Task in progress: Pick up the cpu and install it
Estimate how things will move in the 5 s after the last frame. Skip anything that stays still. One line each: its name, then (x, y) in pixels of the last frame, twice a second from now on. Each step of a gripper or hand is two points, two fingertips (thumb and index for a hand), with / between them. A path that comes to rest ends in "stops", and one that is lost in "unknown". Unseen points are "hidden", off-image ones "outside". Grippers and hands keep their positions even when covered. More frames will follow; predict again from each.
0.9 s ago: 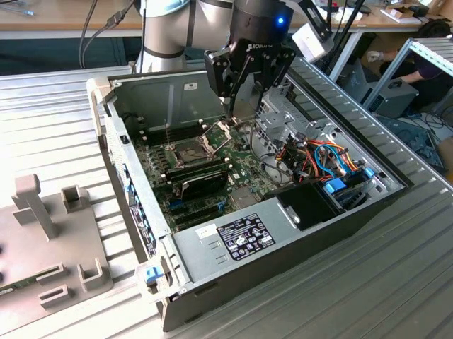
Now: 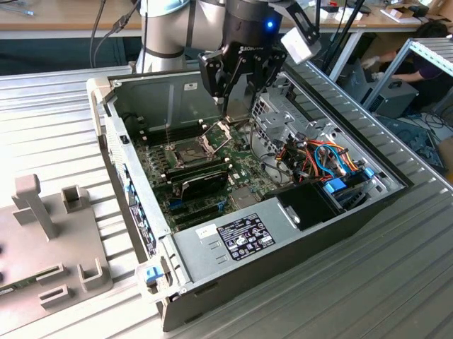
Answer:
square silver CPU: (237, 109) (234, 109) (228, 108) (222, 107) (216, 106) (211, 107) (207, 108) (205, 109) stops
gloved hand on the left: (367, 67)/(362, 67) (374, 75)/(369, 76) (376, 79)/(371, 81) outside outside outside outside outside outside outside outside
gloved hand on the right: (375, 73)/(372, 76) outside (408, 73)/(406, 78) (406, 72)/(405, 77) (403, 77)/(401, 81) (403, 77)/(400, 81) (403, 77)/(400, 81) (403, 76)/(400, 81) (403, 76)/(400, 80) (403, 76)/(400, 80) outside
gripper: (246, 107)/(223, 113) (242, 108)/(220, 113) (236, 106)/(214, 111) (230, 104)/(208, 110) (224, 105)/(203, 110) (220, 106)/(199, 111) (216, 107)/(195, 112) stops

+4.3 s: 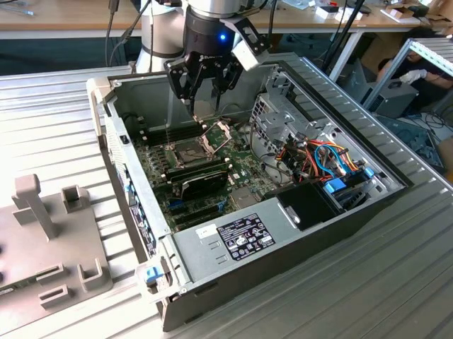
gloved hand on the right: (403, 76)/(400, 80) outside outside outside outside outside outside outside (411, 100)/(407, 105) (411, 94)/(408, 99) (411, 87)/(409, 93)

